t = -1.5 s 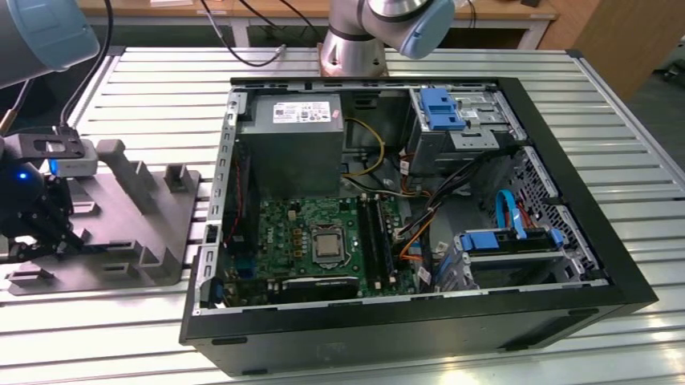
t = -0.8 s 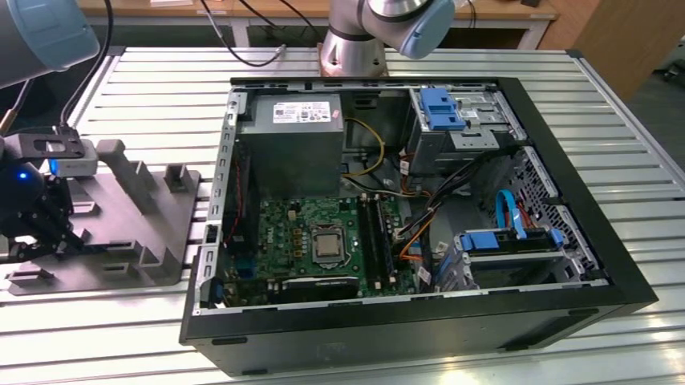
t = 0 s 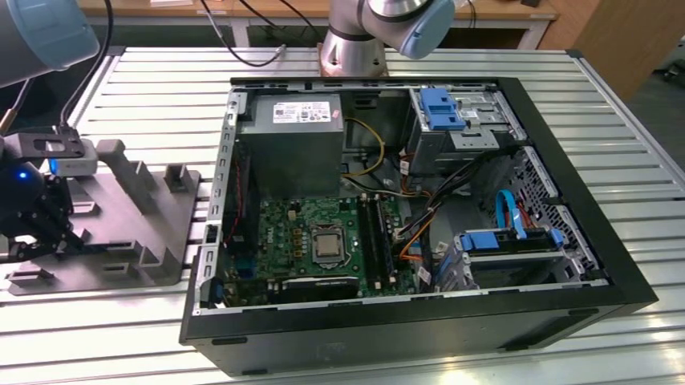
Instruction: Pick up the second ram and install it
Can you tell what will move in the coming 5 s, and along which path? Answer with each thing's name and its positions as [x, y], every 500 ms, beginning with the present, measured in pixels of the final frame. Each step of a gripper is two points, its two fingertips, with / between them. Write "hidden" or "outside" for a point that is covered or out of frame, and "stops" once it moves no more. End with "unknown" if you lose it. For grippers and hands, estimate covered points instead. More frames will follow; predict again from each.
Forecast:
RAM stick: [79, 250] [78, 248] [77, 247] [75, 245] [72, 241] [68, 236] [62, 230] [54, 222] [44, 213] [35, 204] [26, 196]
gripper: [80, 252]/[80, 253] [79, 251]/[78, 252] [79, 249]/[79, 250] [78, 248]/[77, 249] [73, 244]/[73, 245] [68, 240]/[67, 241] [60, 234]/[60, 235] [52, 227]/[51, 228] [38, 216]/[38, 217] [29, 208]/[28, 209] [20, 201]/[19, 202]

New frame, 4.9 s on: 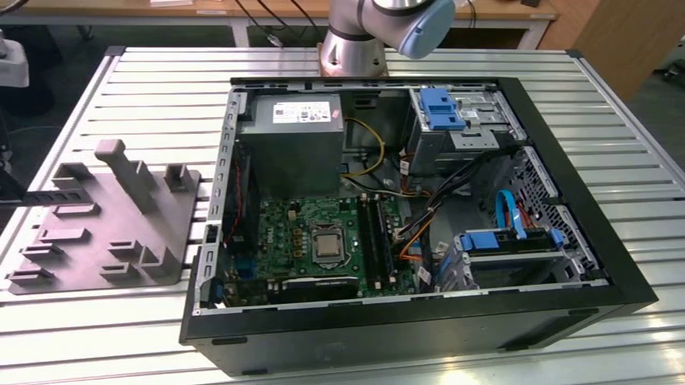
RAM stick: [28, 198] [20, 190] [12, 184] [5, 177] [0, 168] [0, 155] [0, 147] [0, 142] [0, 142] [6, 142] [20, 141]
gripper: [22, 203]/[21, 204] [12, 195]/[12, 196] [4, 188]/[4, 190] outside outside outside outside outside outside outside outside

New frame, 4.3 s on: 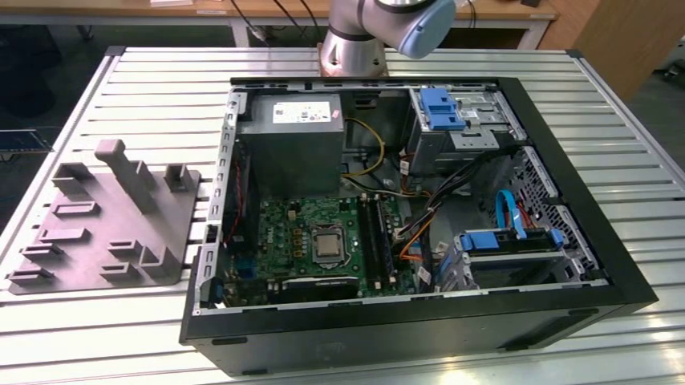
RAM stick: [0, 142] [14, 142] [29, 141] [43, 141] [58, 140] [82, 140] [106, 139] [131, 139] [155, 138] [178, 138] [201, 137]
gripper: outside outside [5, 146]/[5, 147] [31, 145]/[30, 146] [55, 144]/[55, 145] [80, 143]/[80, 144] [105, 143]/[105, 144] [130, 142]/[129, 143] [154, 141]/[153, 142] [177, 141]/[177, 142] [201, 140]/[201, 141]

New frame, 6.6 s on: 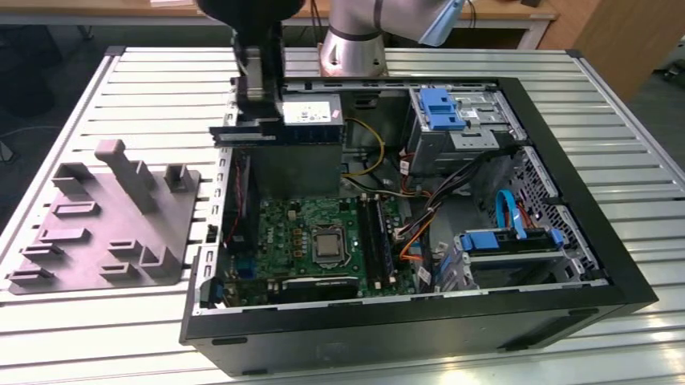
RAM stick: [276, 135] [291, 135] [306, 135] [321, 135] [336, 135] [342, 138] [342, 143] [341, 149] [341, 155] [341, 160] [342, 165]
gripper: [272, 138]/[272, 139] [293, 137]/[293, 138] [314, 137]/[314, 138] [332, 136]/[332, 137] [339, 136]/[339, 137] [339, 139]/[339, 140] [339, 145]/[339, 146] [339, 151]/[339, 152] [339, 157]/[339, 158] [339, 163]/[339, 164] [339, 168]/[339, 169]

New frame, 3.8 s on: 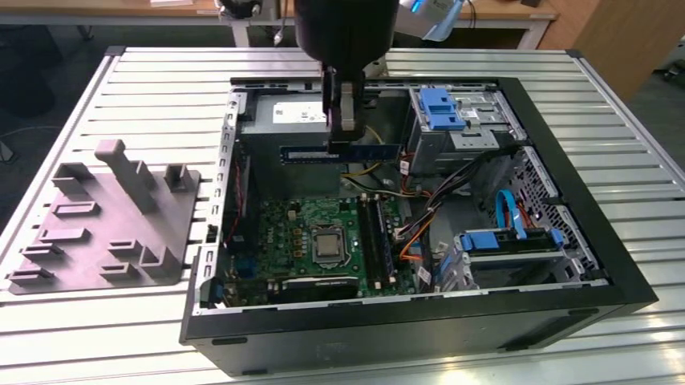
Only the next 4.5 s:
RAM stick: [341, 154] [341, 158] [341, 164] [342, 167] [344, 171] [345, 174] stops
gripper: [339, 155]/[339, 156] [339, 160]/[339, 161] [339, 166]/[339, 167] [338, 171]/[338, 172] [338, 177]/[338, 178] [344, 179]/[344, 180] stops

